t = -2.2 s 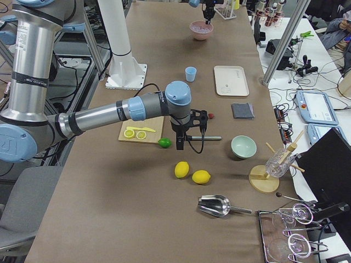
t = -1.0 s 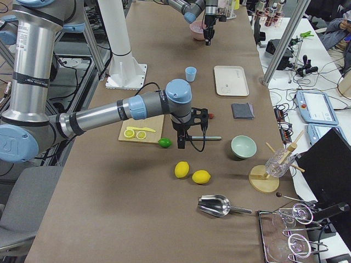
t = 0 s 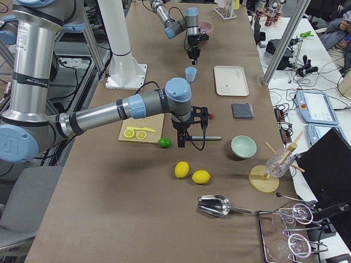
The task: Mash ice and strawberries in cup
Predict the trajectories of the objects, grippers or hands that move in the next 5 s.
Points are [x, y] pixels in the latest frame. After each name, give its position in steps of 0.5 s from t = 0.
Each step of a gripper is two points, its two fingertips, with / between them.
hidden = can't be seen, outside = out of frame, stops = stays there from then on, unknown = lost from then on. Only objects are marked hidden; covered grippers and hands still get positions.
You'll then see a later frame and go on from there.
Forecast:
robot's left gripper: [195, 66]/[194, 67] [191, 70]/[189, 70] [190, 70]/[188, 71] [192, 69]/[191, 70] [194, 69]/[191, 70] [198, 65]/[192, 66] [211, 50]/[205, 51] [222, 33]/[217, 37] [226, 14]/[221, 19] outside/[221, 4] outside
robot's right gripper: [183, 128]/[183, 145] [183, 127]/[183, 144] [182, 127]/[181, 145] [182, 127]/[181, 145] [182, 127]/[181, 144] [182, 125]/[182, 142] [182, 120]/[182, 137] [184, 114]/[183, 132] [189, 113]/[189, 130] [202, 111]/[203, 128] [210, 99]/[213, 113]

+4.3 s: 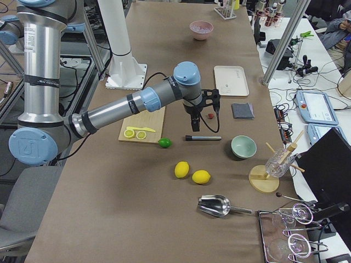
robot's left gripper: [226, 3]/[222, 9] outside outside outside outside stops
robot's right gripper: [197, 113]/[198, 130] [208, 105]/[210, 120] [212, 93]/[215, 106] [212, 91]/[214, 102] [213, 97]/[213, 108] [211, 101]/[210, 112] [212, 106]/[210, 116] [213, 110]/[211, 119] [212, 112]/[211, 120] [211, 114]/[210, 119] [214, 114]/[213, 117]

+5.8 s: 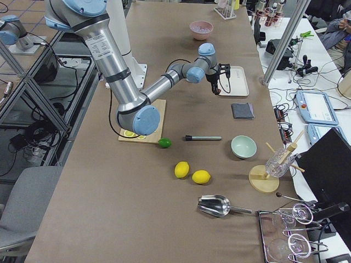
red strawberry: [218, 91] [211, 82] [204, 72] [198, 65] [194, 66] [191, 66] hidden hidden hidden hidden hidden
robot's right gripper: [217, 91]/[217, 95] [209, 76]/[210, 80] [203, 67]/[204, 71] [196, 64]/[197, 67] [192, 65]/[193, 69] [190, 66]/[191, 70] [190, 64]/[192, 71] [198, 63]/[201, 73] [212, 75]/[213, 87] [217, 98]/[218, 110] [219, 118]/[220, 130]

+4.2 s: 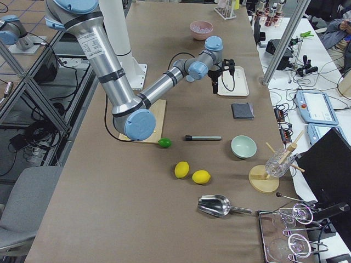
steel muddler with black tip: [203, 138] [203, 138] [203, 138] [203, 138] [203, 138] [203, 138] [203, 138] [203, 138] [203, 138] [208, 130] [214, 117]
robot's right gripper: [214, 82]/[215, 94] [218, 106]/[219, 118] [219, 121]/[221, 133] [216, 128]/[219, 140] [213, 129]/[215, 141] [213, 133]/[216, 144] [214, 135]/[216, 144] [214, 135]/[216, 143] [214, 137]/[215, 141] [218, 134]/[218, 137] [227, 113]/[228, 117]

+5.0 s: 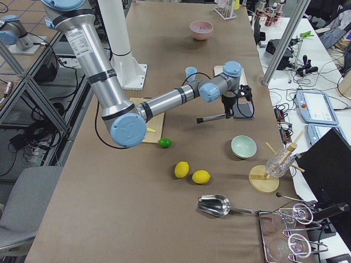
steel muddler with black tip: [214, 118] [213, 97] [211, 76] [209, 55] [205, 52] [201, 51] [199, 52] [199, 55] [199, 58] stops
robot's left gripper: outside outside outside outside/[207, 0] outside/[206, 2] stops
robot's right gripper: [227, 114]/[228, 118] [226, 79]/[228, 83] [227, 53]/[228, 56] [220, 43]/[221, 47] [212, 38]/[214, 41] [207, 39]/[209, 42] [204, 43]/[206, 46] [205, 47]/[207, 50] [204, 50]/[206, 53] [202, 52]/[204, 55] [201, 53]/[202, 56]

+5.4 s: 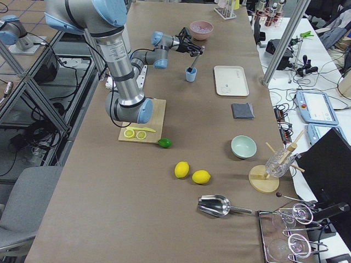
steel muddler with black tip: [196, 59] [199, 54] [199, 56] [198, 59] [198, 59] [200, 57] [203, 55] [206, 64] [210, 81] [213, 99] [211, 116]
robot's left gripper: outside/[204, 3] outside/[204, 3] outside/[204, 3] outside/[204, 3] outside/[204, 4] outside/[204, 4] outside/[205, 3] outside/[207, 3] outside/[210, 2] outside/[212, 1] outside/[214, 1]
robot's right gripper: [201, 51]/[203, 54] [204, 45]/[206, 48] [204, 47]/[206, 50] [203, 51]/[204, 53] [201, 52]/[203, 55] [201, 53]/[202, 55] [206, 47]/[208, 50] [215, 49]/[217, 52] [223, 67]/[225, 70] [229, 92]/[230, 96] [223, 112]/[224, 116]

